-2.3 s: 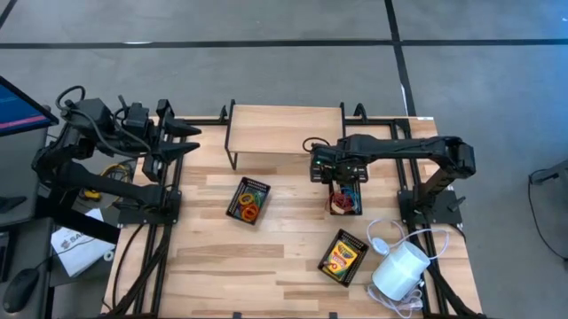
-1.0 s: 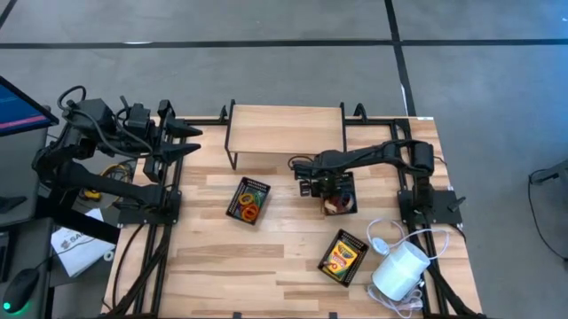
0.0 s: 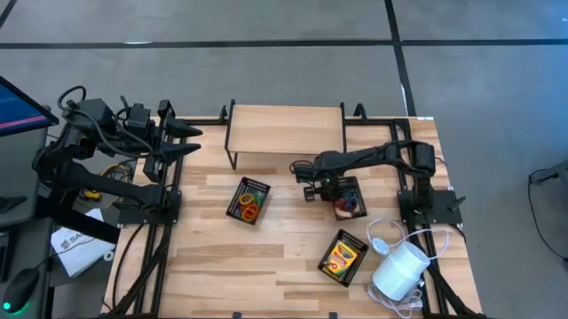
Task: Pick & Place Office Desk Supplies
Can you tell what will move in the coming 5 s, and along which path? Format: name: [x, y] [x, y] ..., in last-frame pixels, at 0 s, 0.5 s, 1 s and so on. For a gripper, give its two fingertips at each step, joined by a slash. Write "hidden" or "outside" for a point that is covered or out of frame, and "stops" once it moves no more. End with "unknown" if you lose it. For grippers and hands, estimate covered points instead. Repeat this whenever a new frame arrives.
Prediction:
black basket with colorful wires: [348, 198] [348, 195] [345, 148] [335, 135] [327, 126] stops
robot's left gripper: [203, 132]/[201, 144] [203, 133]/[201, 145] [202, 136]/[200, 148] [202, 136]/[200, 148] [202, 137]/[200, 149] [202, 137]/[200, 149] [204, 148]/[201, 159] [226, 190]/[227, 199] [228, 198]/[233, 204] [232, 200]/[237, 205] [245, 208]/[245, 208]
robot's right gripper: [331, 202]/[331, 202] [330, 195]/[330, 195] [326, 146]/[326, 146] [310, 127]/[310, 127] [316, 123]/[316, 123] [310, 118]/[315, 119] [291, 103]/[298, 103] [289, 185]/[294, 182] [312, 227]/[321, 228] [311, 233]/[320, 233] [311, 233]/[320, 233]

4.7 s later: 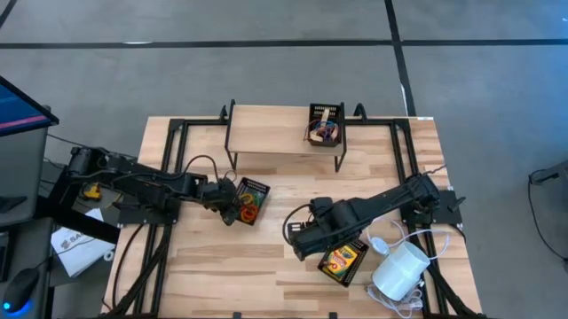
black basket with colorful rings: [248, 201] [260, 179] [259, 143] [254, 127] [253, 128] [252, 129] [252, 129] [246, 126] stops
robot's left gripper: [233, 206]/[236, 210] [247, 187]/[247, 187] [241, 134]/[241, 134] [240, 136]/[240, 135] [232, 127]/[238, 128] [259, 121]/[263, 126] [250, 127]/[254, 130] [237, 123]/[242, 125] [245, 121]/[247, 122] [245, 152]/[245, 156] [286, 212]/[286, 215]
robot's right gripper: [311, 233]/[319, 233] [311, 232]/[319, 231] [301, 207]/[309, 204] [300, 203]/[306, 197] [301, 203]/[307, 198] [301, 205]/[308, 200] [302, 208]/[308, 203] [301, 207]/[308, 202] [301, 207]/[308, 202] [316, 232]/[321, 225] [356, 266]/[365, 267]

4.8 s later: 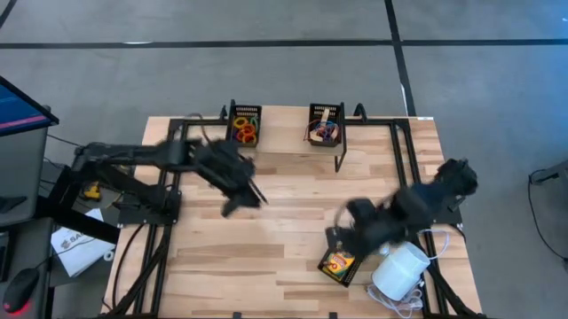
black basket with crayon box: [343, 258] [343, 258] [343, 258] [343, 258] [343, 258] [343, 258] [339, 248] [328, 224] [318, 199] [299, 152] [287, 125]
robot's left gripper: [259, 201]/[259, 204] [296, 219]/[298, 223] [319, 232]/[322, 237] [332, 244]/[335, 248] [329, 239]/[332, 243] [328, 247]/[332, 251] [328, 246]/[331, 249] [326, 246]/[326, 247] [312, 202]/[312, 202] [284, 147]/[284, 147] [271, 116]/[271, 116]
robot's right gripper: [340, 244]/[348, 243] [350, 272]/[359, 274] [359, 267]/[368, 268] [361, 266]/[370, 267] [364, 266]/[372, 266] [360, 262]/[368, 263] [355, 267]/[363, 267] [355, 267]/[363, 267] [364, 261]/[373, 261] [364, 254]/[372, 253] [355, 251]/[363, 248]

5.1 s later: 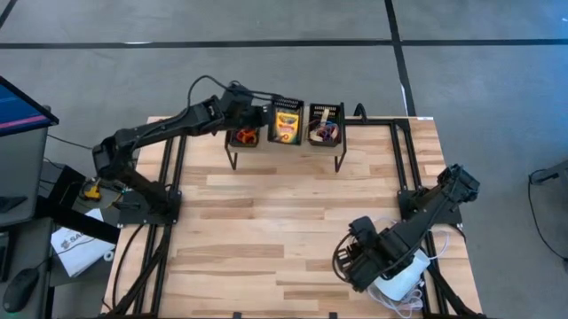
robot's left gripper: [271, 118]/[271, 118] [272, 123]/[275, 122] [277, 103]/[280, 107] [213, 143]/[212, 147] [208, 164]/[207, 168] [230, 179]/[230, 181] [233, 187]/[232, 189] [232, 188]/[231, 190] [232, 188]/[231, 190] [232, 189]/[231, 186] [226, 181]/[225, 176]
robot's right gripper: [356, 251]/[363, 248] [360, 257]/[367, 254] [347, 243]/[354, 239] [371, 243]/[373, 237] [392, 174]/[393, 170] [356, 210]/[354, 206] [364, 195]/[361, 192] [356, 200]/[356, 197] [356, 200]/[356, 198] [355, 194]/[356, 201] [355, 182]/[355, 189]

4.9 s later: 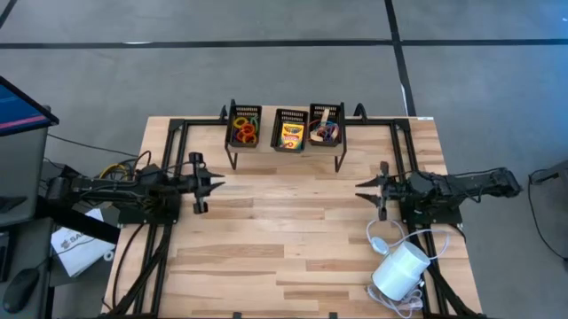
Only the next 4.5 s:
robot's left gripper: [226, 182]/[226, 177] [229, 182]/[228, 177] [229, 182]/[228, 177] [234, 187]/[234, 191] stops
robot's right gripper: [355, 188]/[355, 195] [358, 167]/[356, 174] [358, 165]/[356, 172] [360, 163]/[363, 160] stops

